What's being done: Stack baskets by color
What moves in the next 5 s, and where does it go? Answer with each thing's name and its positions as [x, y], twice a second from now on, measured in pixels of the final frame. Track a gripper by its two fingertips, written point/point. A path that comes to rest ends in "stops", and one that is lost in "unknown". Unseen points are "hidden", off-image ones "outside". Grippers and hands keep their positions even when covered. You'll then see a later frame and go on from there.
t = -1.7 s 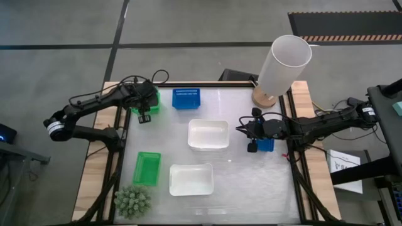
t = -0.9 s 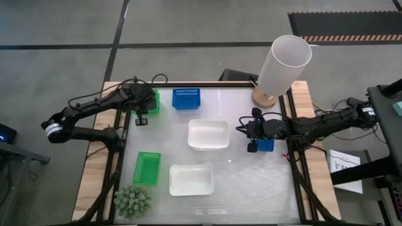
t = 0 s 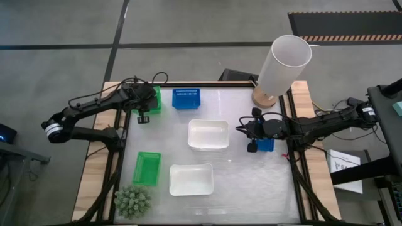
robot's left gripper: [149, 104]/[149, 104] [149, 105]/[149, 105] [148, 106]/[148, 106] [148, 104]/[149, 107] [150, 101]/[151, 104] [165, 112]/[165, 115] [168, 112]/[168, 115] [176, 116]/[177, 119] [182, 121]/[183, 124] [185, 119]/[186, 121] [189, 114]/[190, 117]
robot's right gripper: [236, 128]/[236, 128] [236, 128]/[236, 128] [236, 128]/[236, 128] [236, 128]/[236, 128] [236, 128]/[236, 128] [236, 128]/[236, 128] [236, 128]/[236, 128] [236, 128]/[236, 128] [235, 131]/[235, 131] [232, 134]/[232, 133] [234, 137]/[234, 137]

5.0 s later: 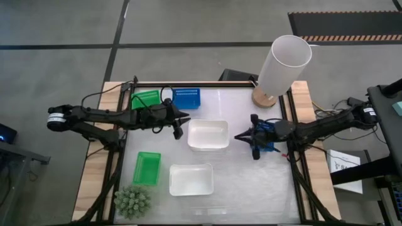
blue plastic basket: [186, 99] [186, 99] [186, 99] [186, 99] [186, 99] [186, 99] [185, 97] [185, 95] [187, 100] [194, 114] [200, 134]
robot's left gripper: [189, 114]/[190, 117] [184, 100]/[186, 102] [182, 97]/[184, 99] [183, 98]/[185, 99] [181, 111]/[183, 114] [183, 113]/[183, 116] [182, 104]/[183, 110] [181, 104]/[182, 109] [182, 99]/[182, 99] [185, 121]/[185, 121] [188, 143]/[188, 143]
robot's right gripper: [234, 137]/[234, 137] [243, 135]/[243, 135] [244, 134]/[244, 133] [244, 133]/[244, 133] [239, 132]/[239, 132] [236, 139]/[236, 139] [238, 142]/[238, 142] [239, 141]/[239, 141] [239, 140]/[239, 140] [234, 142]/[234, 141] [234, 148]/[232, 138]

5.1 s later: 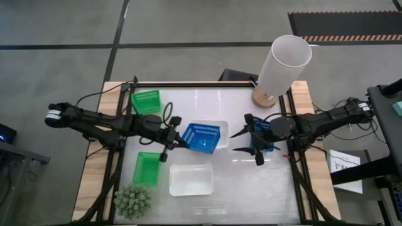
blue plastic basket: [201, 138] [207, 146] [208, 147] [214, 138] [251, 119] [264, 127] [266, 130] [265, 131] [264, 132] stops
robot's left gripper: [190, 146]/[190, 146] [195, 153]/[195, 153] [195, 153]/[195, 153] [197, 144]/[195, 151] [188, 111]/[190, 119] [190, 112]/[192, 120] stops
robot's right gripper: [233, 149]/[230, 139] [223, 157]/[218, 147] [218, 160]/[216, 157] [219, 155]/[219, 155] [249, 131]/[249, 131] [259, 143]/[259, 143] [258, 145]/[258, 142] [257, 148]/[257, 144] [258, 138]/[259, 136] [255, 128]/[259, 126] [252, 125]/[257, 124]

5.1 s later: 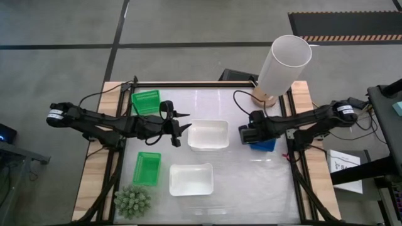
white plastic basket: [192, 180] [192, 180] [192, 180] [192, 180] [192, 180] [192, 180] [192, 180] [192, 180] [193, 182] [195, 184] [199, 190]
robot's left gripper: [189, 115]/[191, 122] [189, 114]/[191, 122] [189, 114]/[191, 122] [189, 114]/[191, 122] [189, 114]/[191, 122] [190, 115]/[191, 123] [196, 151]/[195, 159] [196, 177]/[195, 186] [191, 193]/[191, 201] [194, 201]/[194, 202] [201, 208]/[201, 208]
robot's right gripper: [252, 125]/[256, 124] [253, 125]/[255, 125] [253, 127]/[253, 127] [254, 130]/[254, 130] [253, 130]/[255, 129] [251, 132]/[255, 129] [243, 136]/[244, 133] [241, 139]/[242, 135] [241, 140]/[243, 135] [242, 141]/[243, 135] [241, 150]/[241, 143]

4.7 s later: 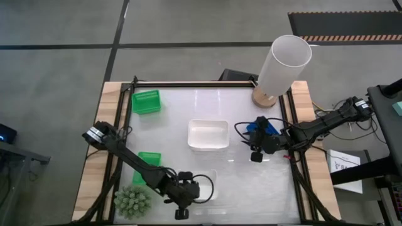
white plastic basket: [195, 185] [202, 193] [209, 200] [212, 201] [215, 201] [214, 202] [215, 195] [211, 173] [215, 143] [214, 127] [210, 130]
robot's left gripper: [196, 203]/[196, 203] [200, 208]/[200, 208] [196, 218]/[196, 218] [197, 216]/[196, 216] [199, 213]/[199, 213] [199, 212]/[199, 212] [203, 202]/[200, 206] [194, 177]/[189, 187] [174, 130]/[176, 140] [153, 110]/[161, 116] [152, 109]/[160, 116]
robot's right gripper: [242, 141]/[243, 135] [241, 157]/[240, 149] [246, 177]/[239, 168] [244, 195]/[234, 188] [238, 206]/[229, 203] [236, 209]/[236, 209] [237, 206]/[236, 206] [228, 197]/[228, 196] [209, 149]/[209, 148] [196, 139]/[196, 139] [190, 143]/[190, 143]

